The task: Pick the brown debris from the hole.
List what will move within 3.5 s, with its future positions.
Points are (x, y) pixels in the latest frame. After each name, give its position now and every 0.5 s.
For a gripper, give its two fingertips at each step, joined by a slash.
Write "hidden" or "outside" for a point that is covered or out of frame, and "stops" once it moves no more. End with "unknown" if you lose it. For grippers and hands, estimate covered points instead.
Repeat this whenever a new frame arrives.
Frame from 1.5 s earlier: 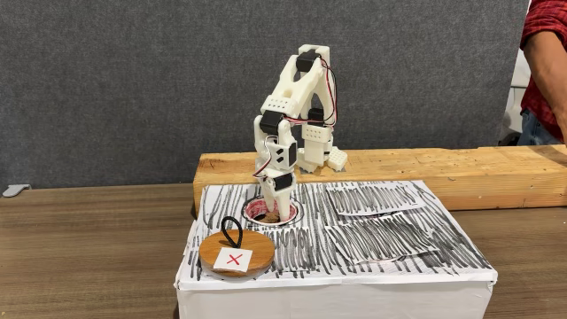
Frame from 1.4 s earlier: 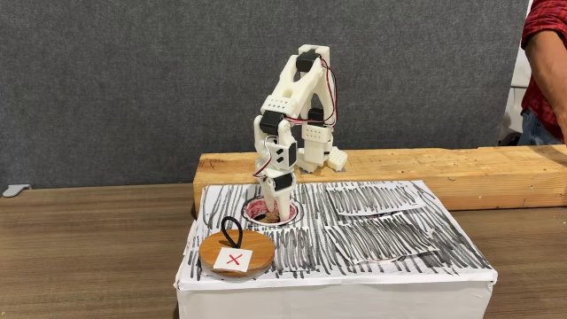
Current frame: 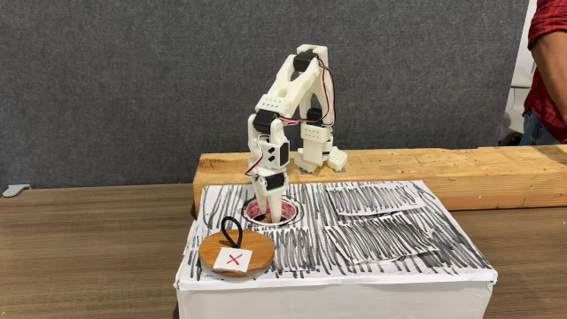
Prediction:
brown debris: (270, 219) (274, 222) (269, 220) (261, 214) (279, 194) (334, 187) (345, 194) (353, 199)
white robot gripper: (263, 214)/(276, 222) (268, 219)/(283, 225) (268, 218)/(276, 224) (264, 214)/(270, 220) (280, 194)/(289, 198) (330, 188)/(341, 191) (338, 187)/(354, 191) (345, 187)/(364, 192)

